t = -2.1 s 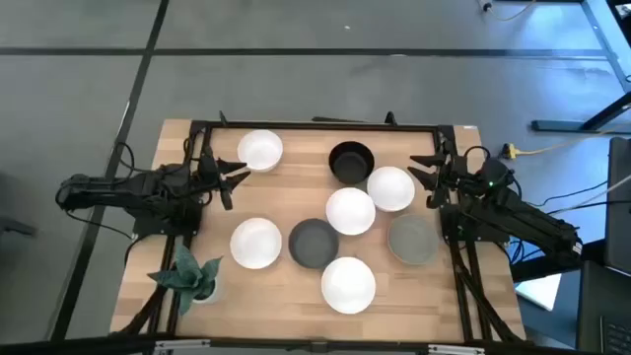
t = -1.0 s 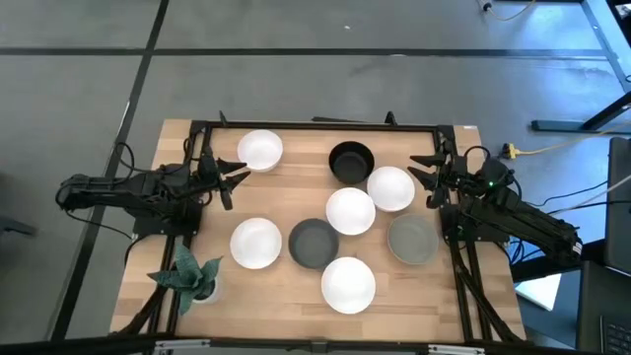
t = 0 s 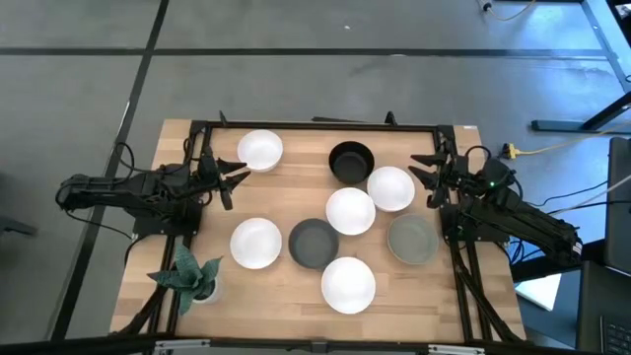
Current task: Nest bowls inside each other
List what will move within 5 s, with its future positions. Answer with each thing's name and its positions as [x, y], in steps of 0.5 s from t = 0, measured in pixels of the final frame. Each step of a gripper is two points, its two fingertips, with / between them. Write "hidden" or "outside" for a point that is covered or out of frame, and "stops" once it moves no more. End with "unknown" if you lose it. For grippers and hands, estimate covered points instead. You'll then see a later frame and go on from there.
white bowl: [390, 188] [390, 188] [390, 188] [390, 188] [390, 188] [390, 188] [390, 188] [392, 187] [392, 184] [401, 196] [411, 211]
robot's right gripper: [409, 166]/[412, 156] [411, 166]/[413, 155] [397, 167]/[400, 160] [392, 197]/[394, 189] [388, 210]/[390, 201] [387, 218]/[389, 209] [385, 216]/[386, 208] [385, 210]/[386, 209] [385, 208]/[385, 208] [391, 219]/[391, 219] [406, 235]/[406, 235]

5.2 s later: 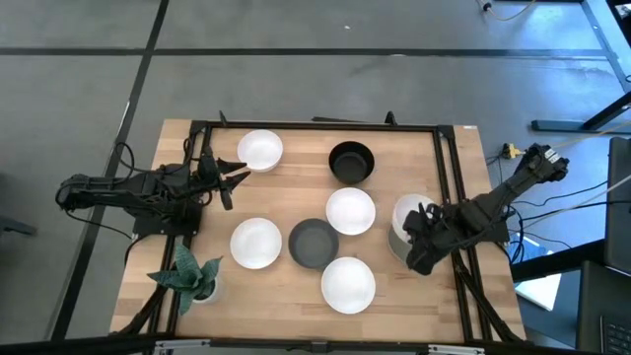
white bowl: [416, 218] [419, 227] [414, 235] stops
robot's right gripper: [410, 243]/[410, 243] [411, 252]/[411, 252] [405, 260]/[405, 260] [402, 264]/[403, 262] [401, 266]/[404, 259] [395, 258]/[398, 250] [377, 224]/[382, 218] [372, 209]/[377, 203] [369, 210]/[374, 204] stops

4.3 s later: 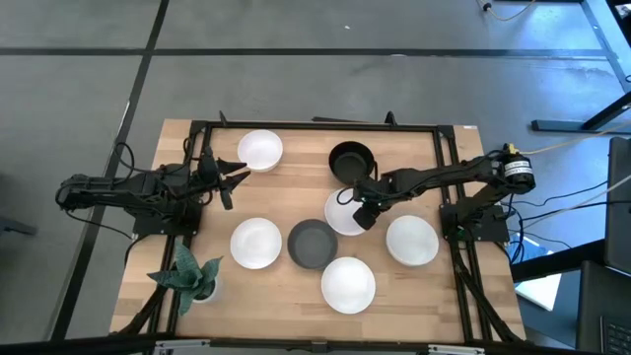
white bowl: [412, 240] [412, 240] [414, 240] [419, 242] [420, 242] [420, 242] [414, 243] [405, 246] [398, 248] stops
white bowl: [349, 211] [355, 218] [363, 222] [376, 220] [403, 229] [418, 234] [414, 238] [405, 243] [398, 247] stops
gray-green bowl: [412, 240] [412, 240] [413, 240] [418, 243] [419, 243] [419, 243] [413, 244] [405, 247] [398, 249] stops
robot's right gripper: [368, 209]/[372, 205] [370, 208]/[371, 207] [378, 206]/[378, 206] [389, 203]/[389, 203] [420, 215]/[420, 215] [434, 219]/[434, 219] [427, 226]/[428, 226] [412, 229]/[416, 226] [402, 227]/[408, 220] [382, 221]/[386, 213] [360, 238]/[362, 227]

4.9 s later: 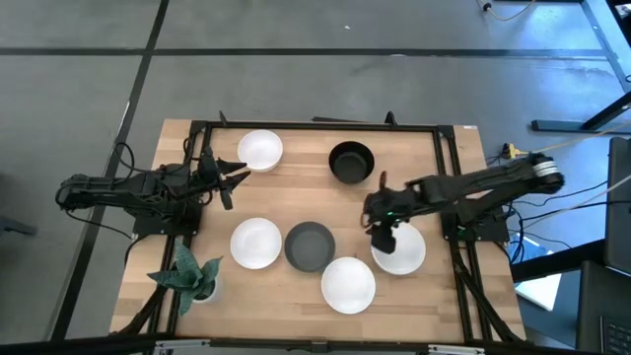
white bowl: [348, 285] [348, 285] [348, 285] [348, 285] [348, 285] [348, 285] [348, 285] [348, 285] [351, 287] [357, 281] [362, 269]
robot's right gripper: [366, 234]/[368, 224] [350, 246]/[351, 234] [352, 256]/[350, 245] [353, 262]/[350, 249] [353, 270]/[350, 251] [354, 265]/[351, 247] [353, 270]/[352, 252] [352, 265]/[351, 258] [351, 261]/[351, 261] [349, 254]/[349, 254] [349, 241]/[349, 241]

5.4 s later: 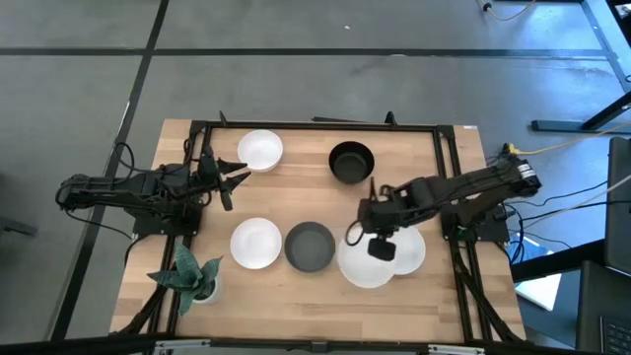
white bowl: [367, 259] [376, 256] [384, 252] [391, 249] stops
white bowl: [255, 243] [255, 243] [255, 243] [255, 243] [255, 243] [255, 243] [255, 243] [255, 243] [255, 243] [258, 240] [271, 227]
robot's left gripper: [248, 165]/[251, 173] [248, 165]/[251, 173] [248, 165]/[251, 173] [247, 163]/[250, 171] [250, 167]/[252, 176] [260, 182]/[261, 191] [263, 209]/[263, 216] [264, 219]/[262, 227] [264, 217]/[262, 225] [263, 219]/[263, 222] [269, 206]/[269, 207]
robot's right gripper: [373, 228]/[373, 228] [400, 220]/[400, 220] [408, 224]/[408, 224] [401, 232]/[407, 225] [387, 209]/[394, 199] [385, 205]/[393, 196] [381, 199]/[389, 190] stops

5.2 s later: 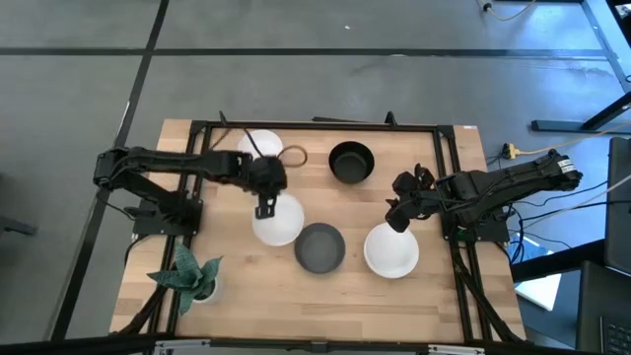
white bowl: [278, 219] [307, 215] [360, 231] [353, 229] [354, 218] [353, 218] [354, 217] [362, 220] [369, 225] [379, 221] [384, 221]
robot's left gripper: [280, 193]/[280, 193] [312, 187]/[312, 187] [368, 204]/[368, 204] [356, 199]/[356, 199] [353, 193]/[353, 193] [351, 192]/[351, 192] [350, 193]/[350, 193] [358, 191]/[358, 193] [366, 174]/[366, 178] [356, 162]/[356, 166] [311, 161]/[312, 165]
robot's right gripper: [387, 201]/[394, 191] [402, 192]/[409, 183] [407, 188]/[415, 178] [401, 199]/[406, 189] [383, 209]/[387, 199] [372, 207]/[377, 198] [370, 208]/[372, 204] [373, 206]/[374, 206] [374, 209]/[374, 209] [386, 201]/[386, 200] [391, 208]/[391, 208]

